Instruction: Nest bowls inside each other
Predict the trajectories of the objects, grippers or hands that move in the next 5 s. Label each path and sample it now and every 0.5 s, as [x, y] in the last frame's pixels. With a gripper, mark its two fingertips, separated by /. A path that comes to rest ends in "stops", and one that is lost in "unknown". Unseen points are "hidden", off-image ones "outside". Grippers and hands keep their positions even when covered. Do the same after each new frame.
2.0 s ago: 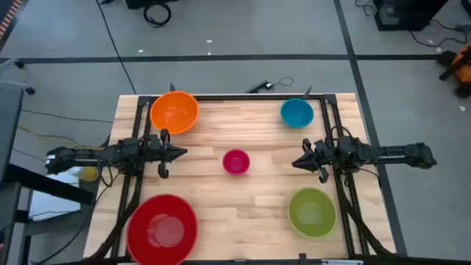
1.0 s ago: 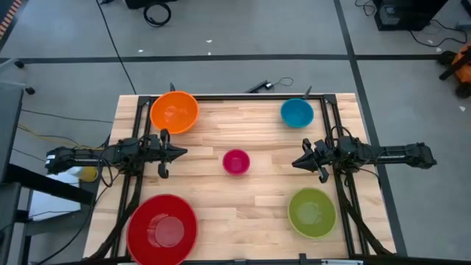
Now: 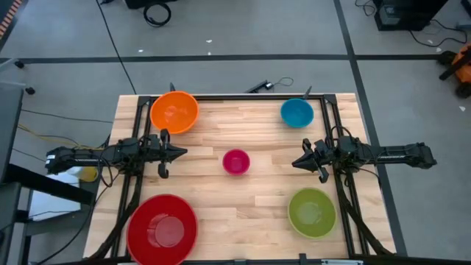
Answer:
orange bowl: [174, 112] [174, 112] [174, 112] [174, 112] [174, 112] [174, 112] [174, 112] [174, 112] [175, 114] [177, 144] [175, 185]
robot's left gripper: [187, 151]/[187, 151] [187, 150]/[187, 150] [186, 147]/[186, 147] [175, 123]/[175, 123] [178, 124]/[178, 125] [175, 125]/[180, 130] [175, 130]/[180, 137] [172, 133]/[177, 140] [172, 133]/[177, 140] [166, 106]/[172, 111] [159, 98]/[166, 102]
robot's right gripper: [292, 165]/[292, 164] [292, 165]/[292, 164] [291, 160]/[290, 158] [298, 126]/[298, 126] [283, 132]/[283, 132] [251, 111]/[252, 111] [209, 111]/[212, 110] [192, 113]/[200, 112] [196, 115]/[198, 115] [197, 116]/[198, 116] [179, 165]/[179, 164]

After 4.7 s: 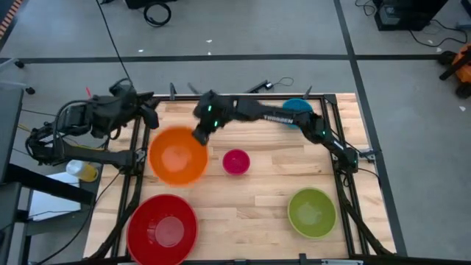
orange bowl: [178, 155] [173, 205] [172, 218] [175, 214] stops
large red bowl: [162, 230] [162, 230] [168, 225] [175, 218] [177, 214] stops
green bowl: [312, 213] [312, 213] [312, 213] [312, 213] [312, 213] [312, 213] [312, 214] [311, 216] [277, 182] [258, 162] [245, 148]
robot's left gripper: [155, 93]/[163, 98] [164, 102]/[171, 105] [178, 112]/[185, 116] [182, 119]/[188, 123] [184, 136]/[189, 141] [202, 156]/[207, 163] [218, 166]/[221, 174] [218, 169]/[221, 178] [222, 163]/[226, 171] [233, 140]/[238, 152] [231, 128]/[238, 139]
robot's right gripper: [192, 136]/[192, 135] [177, 179]/[177, 178] [177, 194]/[178, 190] [179, 186]/[183, 177] [255, 168]/[260, 159] [285, 202]/[293, 196] [316, 197]/[323, 189] [316, 201]/[320, 195] [295, 171]/[296, 170] [278, 146]/[279, 146] [264, 140]/[265, 140]

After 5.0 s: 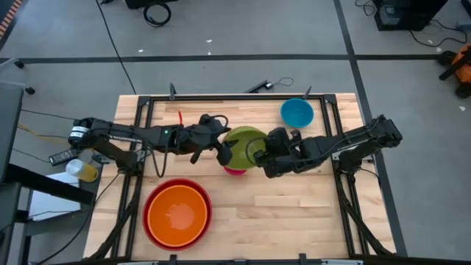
green bowl: [245, 148] [228, 151] [210, 172] [192, 196] [177, 215] [175, 209] stops
blue bowl: [297, 113] [297, 113] [297, 113] [297, 113] [297, 113] [297, 113] [297, 113] [299, 113] [299, 111] [262, 121] [222, 166]
robot's left gripper: [231, 128]/[238, 139] [221, 134]/[222, 137] [197, 141]/[198, 144] [188, 180]/[188, 183] [183, 195]/[183, 198] [178, 188]/[179, 199] [183, 169]/[185, 181] [186, 157]/[190, 168] [181, 159]/[186, 169] [180, 156]/[184, 166] [180, 148]/[186, 159]
robot's right gripper: [264, 140]/[265, 140] [252, 146]/[257, 143] [229, 161]/[230, 151] [238, 156]/[242, 147] [249, 157]/[255, 150] [269, 150]/[279, 145] [285, 126]/[295, 120] [284, 121]/[291, 115] [286, 124]/[287, 122] [259, 130]/[259, 129] [217, 177]/[217, 176]

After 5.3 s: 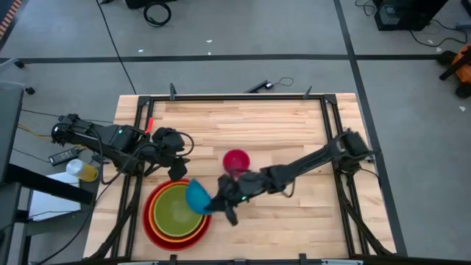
blue bowl: [199, 197] [187, 198] [183, 208] stops
small pink bowl: [236, 162] [236, 162] [236, 162] [236, 162] [235, 164] [223, 173] [199, 185] [186, 208] stops
robot's left gripper: [185, 150]/[190, 160] [185, 151]/[190, 161] [185, 151]/[191, 160] [188, 145]/[194, 154] [189, 143]/[195, 152] [185, 142]/[191, 151] [183, 137]/[190, 146] [182, 142]/[189, 152] [185, 137]/[190, 146] [176, 149]/[176, 153] [174, 140]/[175, 143]
robot's right gripper: [205, 208]/[205, 207] [190, 213]/[190, 210] [198, 183]/[203, 174] [248, 152]/[256, 146] [246, 162]/[253, 159] [225, 168]/[226, 167] [202, 177]/[203, 176] [193, 196]/[197, 190] [216, 161]/[223, 152] [265, 154]/[265, 154] [294, 142]/[294, 141]

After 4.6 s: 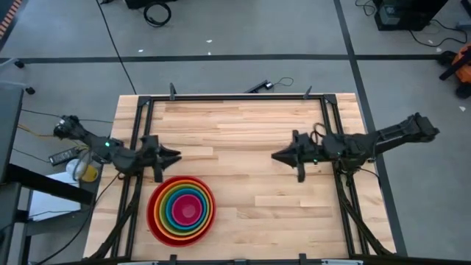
robot's left gripper: [180, 152]/[181, 157] [171, 139]/[172, 140] [176, 145]/[176, 145] [181, 145]/[181, 146] [184, 146]/[184, 146] stops
robot's right gripper: [271, 156]/[271, 156] [297, 143]/[297, 143] [296, 150]/[296, 150] [295, 149]/[295, 149] [293, 154]/[293, 154] [292, 141]/[292, 140] stops

